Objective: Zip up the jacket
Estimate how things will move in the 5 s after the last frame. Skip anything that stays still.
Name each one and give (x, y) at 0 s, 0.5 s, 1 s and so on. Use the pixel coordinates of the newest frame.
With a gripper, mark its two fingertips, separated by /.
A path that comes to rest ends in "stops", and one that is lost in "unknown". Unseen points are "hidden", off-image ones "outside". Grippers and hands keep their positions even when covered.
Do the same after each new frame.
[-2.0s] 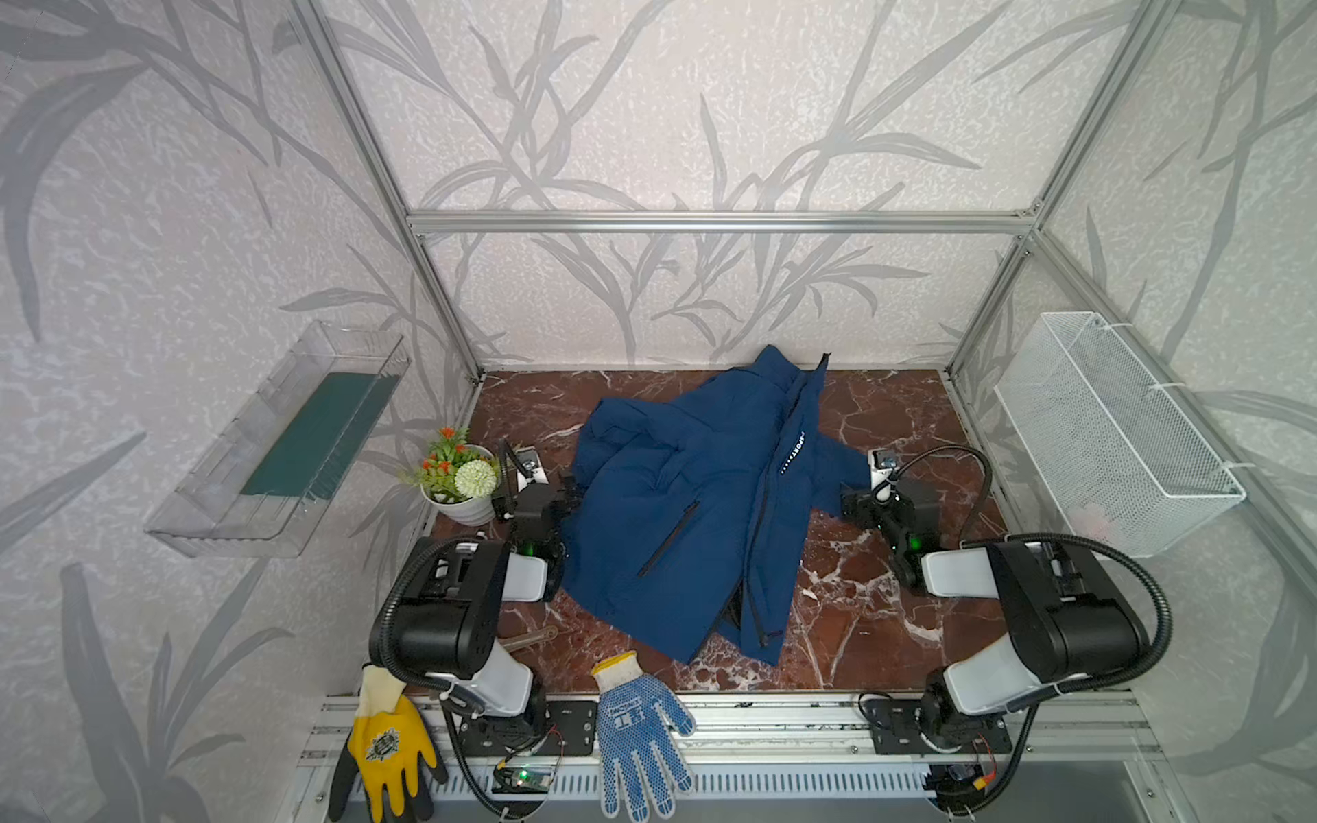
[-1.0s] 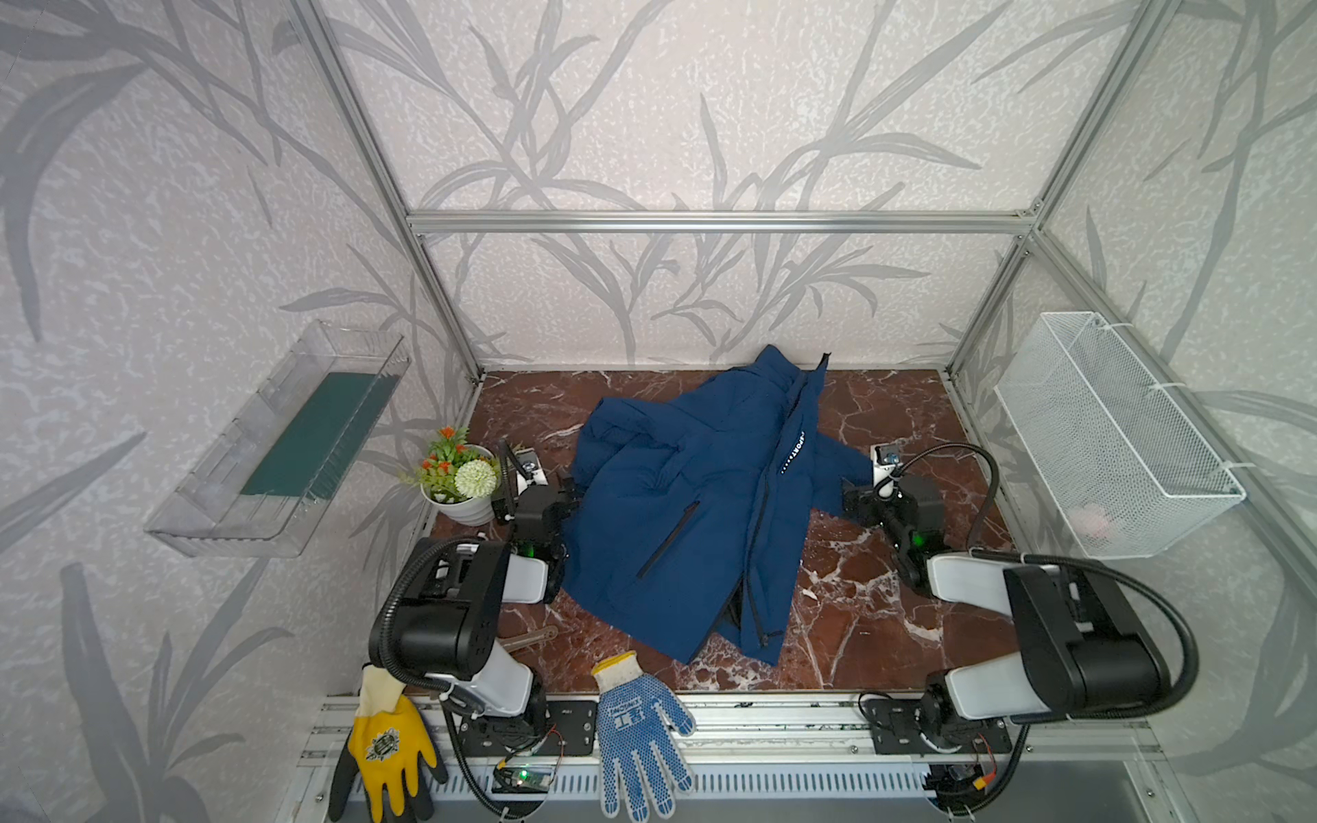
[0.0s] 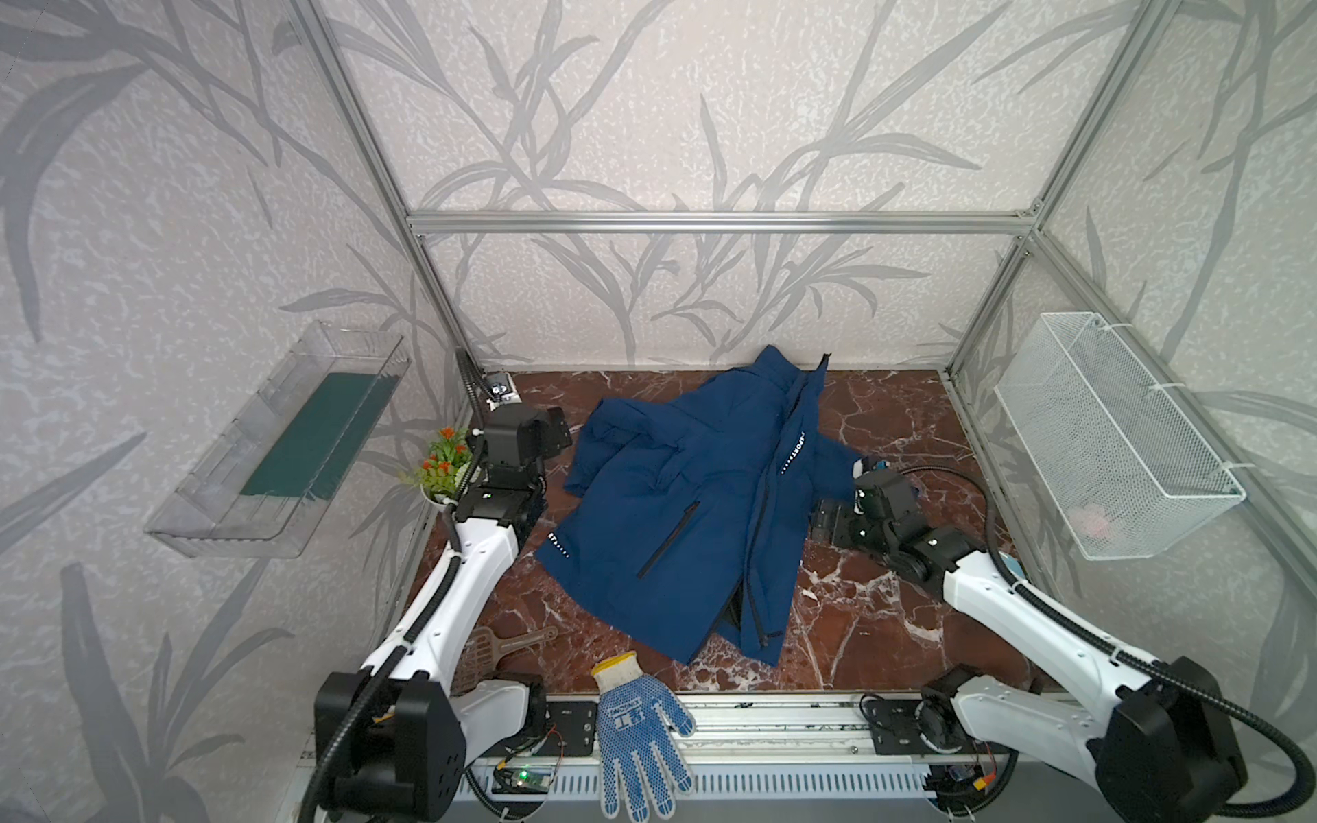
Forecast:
left gripper: (558, 414)/(570, 440) (593, 492)/(606, 518) (604, 535)/(621, 559) (610, 555)/(628, 577) (616, 559)/(633, 582) (617, 560)/(634, 582) (637, 566)/(654, 587) (660, 571)/(676, 591) (664, 583)/(681, 602) stops
right gripper: (827, 510)/(829, 541) (754, 582)/(751, 605) (706, 611)/(700, 632) (684, 614)/(683, 633) (683, 610)/(681, 627) (687, 612)/(686, 622) (696, 606)/(696, 614) (703, 597)/(703, 606) (702, 591)/(702, 599) stops

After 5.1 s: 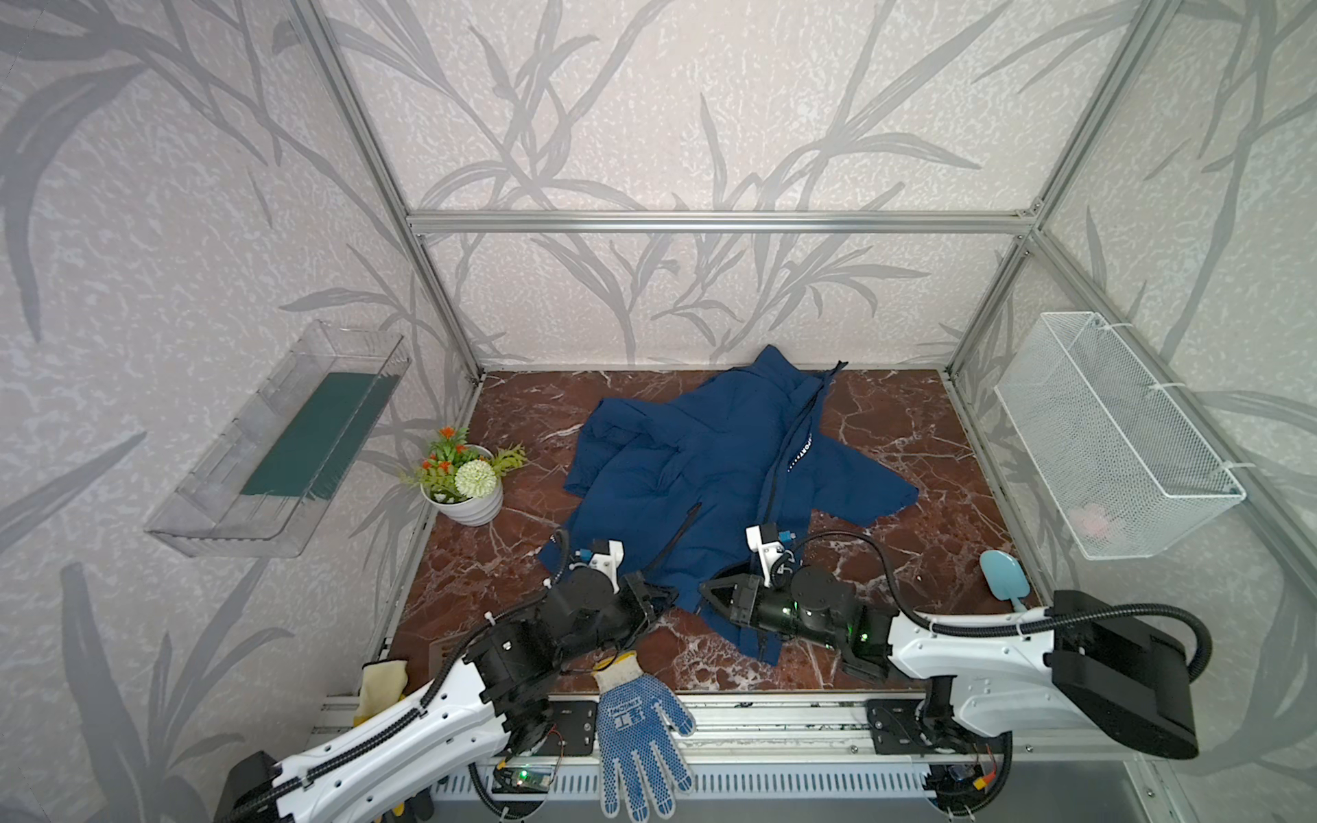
right gripper: (702, 584)/(702, 591) (685, 579)/(685, 586) (678, 577)/(678, 585) (680, 579)/(680, 587) (682, 579)/(682, 588) (678, 576)/(678, 587) (694, 576)/(698, 592) (773, 599)/(777, 617) (769, 597)/(773, 616) (757, 591)/(760, 609) (758, 588)/(761, 607)

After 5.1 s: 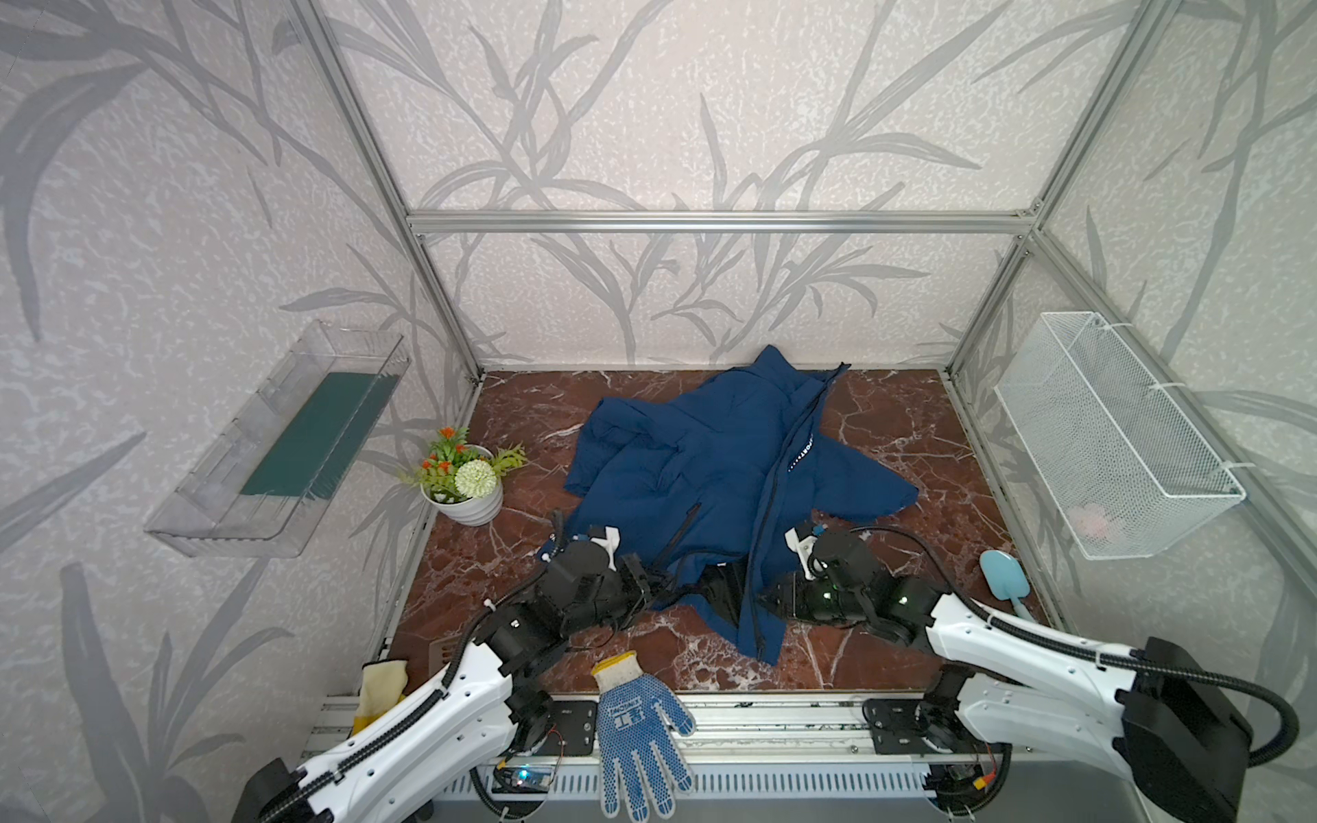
right gripper: (759, 588)/(763, 607) (761, 599)/(763, 611) (751, 601)/(753, 609) (740, 604)/(742, 612) (729, 608)/(731, 616) (718, 611)/(720, 619) (711, 618)/(715, 625) (706, 624)/(710, 630) (709, 628)/(714, 634) (737, 624)/(740, 630) (798, 605)/(801, 613)

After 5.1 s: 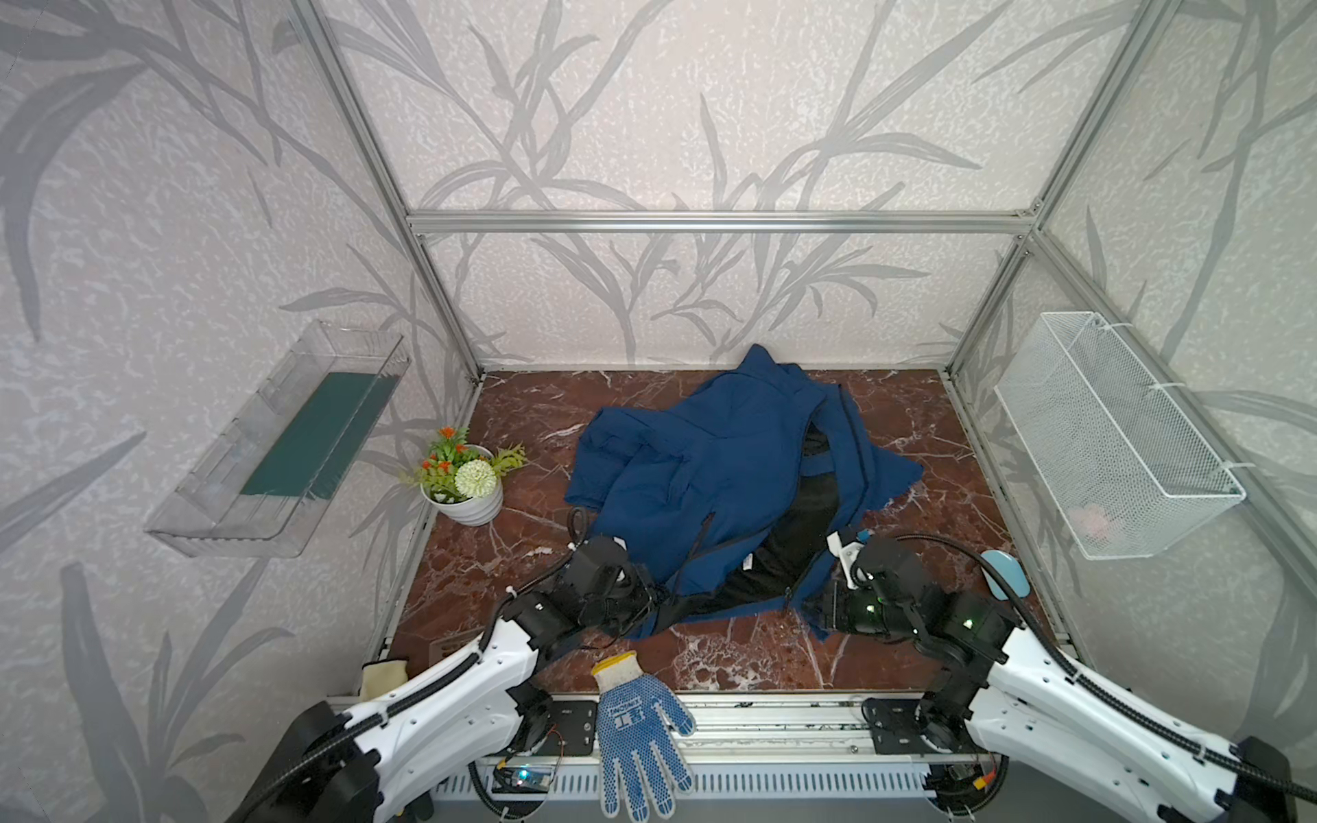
left gripper: (673, 603)/(675, 609) (687, 595)/(687, 601) (681, 591)/(681, 597) (685, 545)/(687, 551) (705, 495)/(709, 501) (710, 481)/(714, 487) (717, 477)/(721, 483) (729, 471)/(733, 477) (735, 452)/(739, 458) (738, 439)/(742, 445) (739, 438)/(743, 444)
right gripper: (811, 601)/(813, 609) (821, 574)/(823, 582) (824, 562)/(824, 569) (825, 546)/(824, 552) (802, 544)/(800, 551) (775, 543)/(773, 549) (774, 546)/(770, 553) (774, 537)/(770, 543) (773, 509)/(769, 516) (769, 499)/(765, 505) (765, 499)/(761, 505)

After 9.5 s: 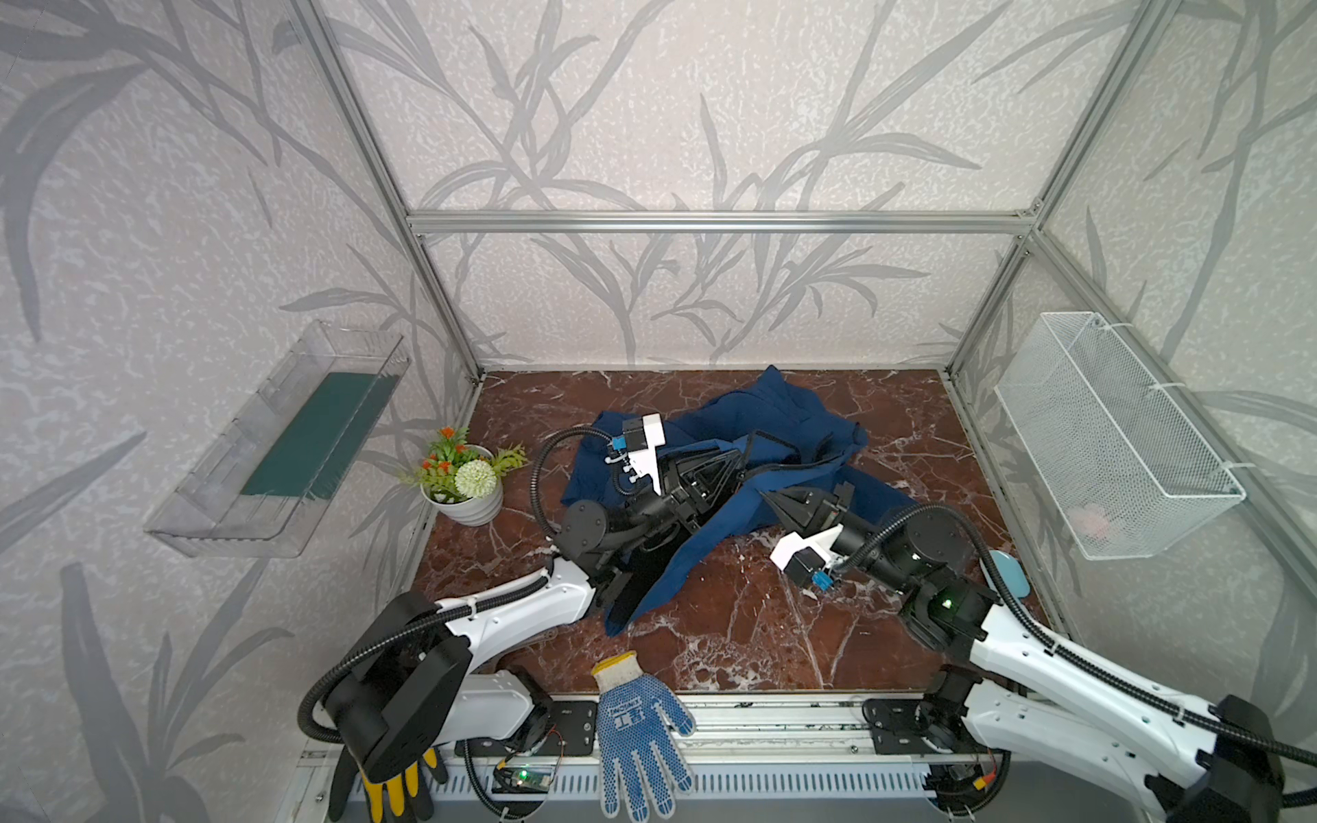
blue jacket: (716, 481) (716, 480) (715, 479) (713, 479) (717, 485) (722, 487) (722, 490) (724, 475) (721, 448) (726, 483) (731, 499)
left gripper: (741, 451)/(745, 457) (741, 451)/(745, 457) (741, 451)/(745, 457) (740, 451)/(744, 457) (739, 452)/(743, 458) (744, 454)/(748, 460) (733, 450)/(737, 456) (687, 384)/(691, 390) (645, 373)/(649, 379) (674, 476)/(678, 482) (688, 523)/(692, 529)
right gripper: (766, 492)/(761, 498) (768, 490)/(764, 497) (769, 484)/(764, 490) (769, 474)/(765, 480) (763, 481)/(759, 487) (768, 486)/(764, 492) (787, 491)/(783, 498) (816, 434)/(812, 440) (827, 422)/(823, 428) (820, 558)/(819, 566) (832, 632)/(833, 640)

